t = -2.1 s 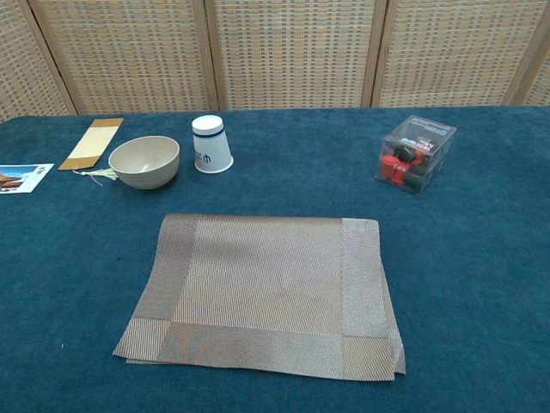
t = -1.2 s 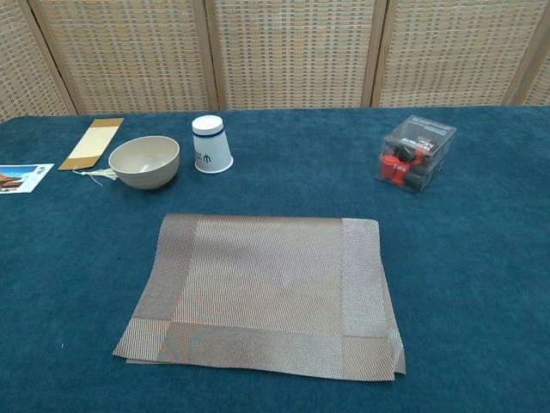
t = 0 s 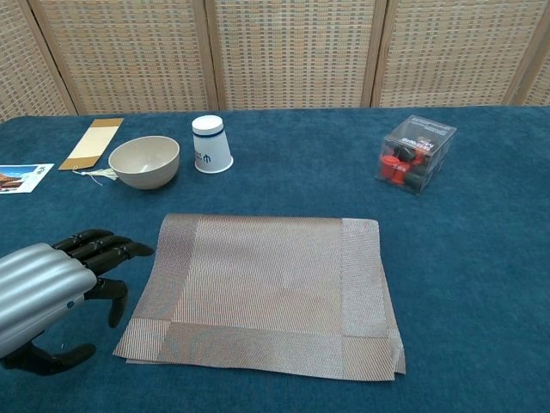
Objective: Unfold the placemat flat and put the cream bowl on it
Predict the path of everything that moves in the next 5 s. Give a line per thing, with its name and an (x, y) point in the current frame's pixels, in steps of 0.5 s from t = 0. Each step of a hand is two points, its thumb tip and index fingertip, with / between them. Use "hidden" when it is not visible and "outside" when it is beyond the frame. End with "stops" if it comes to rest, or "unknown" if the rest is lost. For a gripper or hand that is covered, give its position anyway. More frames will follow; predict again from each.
woven beige placemat: (265, 293) (265, 293) (265, 293) (265, 293) (265, 293) (265, 293) (264, 285) (265, 257) (274, 237) (270, 257) (270, 261)
left robot hand: (94, 348)/(113, 325) (102, 357)/(120, 336) (120, 355)/(131, 342) (125, 346)/(132, 341) (125, 332)/(130, 335) (130, 297)/(135, 299) (159, 204)/(164, 204) (188, 109)/(192, 106) (191, 83)/(198, 62) (175, 111)/(195, 43) (164, 116)/(188, 31)

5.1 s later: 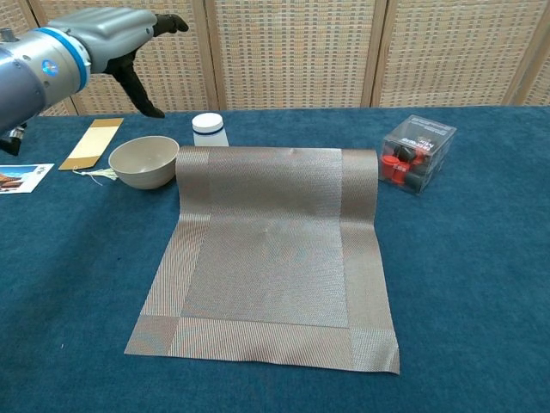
woven beige placemat: (270, 261) (270, 261) (270, 261) (270, 261) (270, 261) (270, 261) (270, 261) (270, 261) (270, 260) (268, 250) (267, 242)
left robot hand: (162, 116)/(187, 29) (49, 171)/(81, 59) outside outside outside outside outside outside outside outside outside
right robot hand: outside outside outside outside (531, 322)/(461, 205) (465, 347)/(381, 220) (410, 358)/(342, 231) (382, 368)/(322, 247) (380, 372)/(323, 256) (373, 355)/(326, 255) (373, 345)/(330, 257)

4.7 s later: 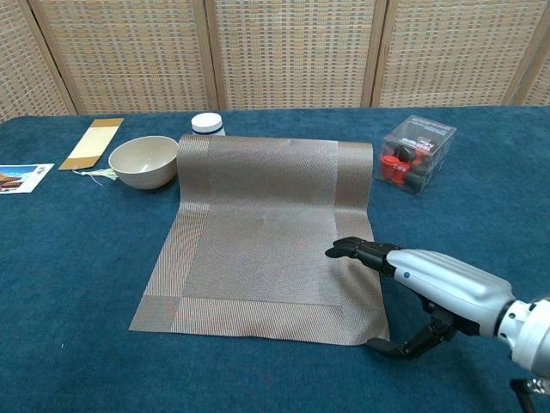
woven beige placemat: (267, 243) (267, 242) (267, 241) (267, 238) (266, 237) (266, 237) (271, 238) (311, 256) (370, 274) (423, 276) (431, 281)
right robot hand: (368, 342)/(327, 253) (376, 347)/(333, 259) (376, 344)/(338, 268) (368, 325)/(351, 289) (366, 315)/(359, 295) (366, 307)/(364, 299) (383, 293)/(382, 289) (453, 275)/(449, 270) (528, 253)/(525, 248) outside outside

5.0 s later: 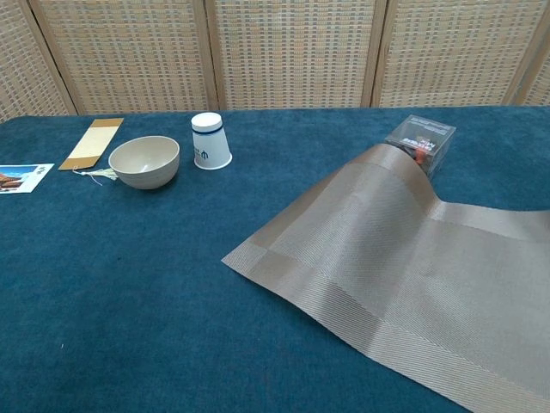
left robot hand: outside outside outside (60, 226)/(109, 113) (168, 246)/(215, 148) (200, 263)/(248, 173) (221, 269)/(272, 187) (237, 258)/(281, 196) (247, 256)/(258, 238) (247, 252)/(251, 247) (249, 248)/(253, 246)

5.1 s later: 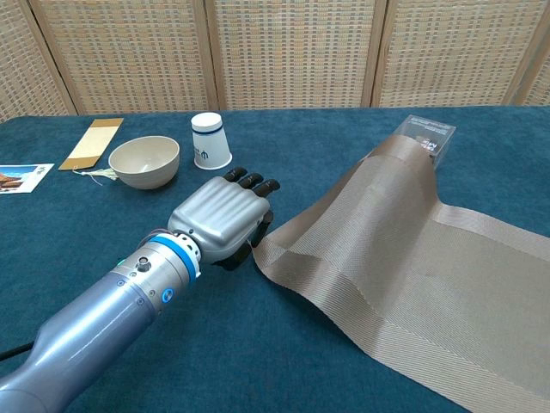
woven beige placemat: (437, 281) (431, 281) (393, 286) (365, 296) (338, 310) (323, 318) (319, 324) stops
left robot hand: (250, 247)/(253, 245) (227, 232)/(230, 231) (174, 244)/(180, 244) (143, 300)/(148, 300) (109, 338)/(116, 340) (88, 374)/(95, 377) (77, 404)/(101, 392) (39, 411)/(148, 316) (15, 348)/(107, 218) (45, 275)/(154, 250) (133, 351)/(234, 339)

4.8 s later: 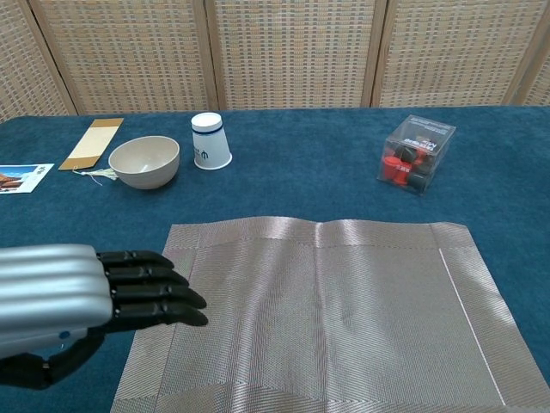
cream bowl: (144, 162) (144, 162) (144, 162) (144, 162) (144, 162) (144, 162) (144, 162) (144, 162) (145, 161) (150, 157) (184, 178)
left robot hand: (101, 336)/(206, 322) (182, 373)/(275, 366) (163, 406)/(251, 404) (164, 364)/(249, 334) (137, 218)/(195, 142) (117, 179)/(152, 120) (106, 177)/(126, 143) (113, 186)/(126, 161) (131, 192)/(136, 173) (139, 189)/(134, 177) (165, 216)/(158, 204)

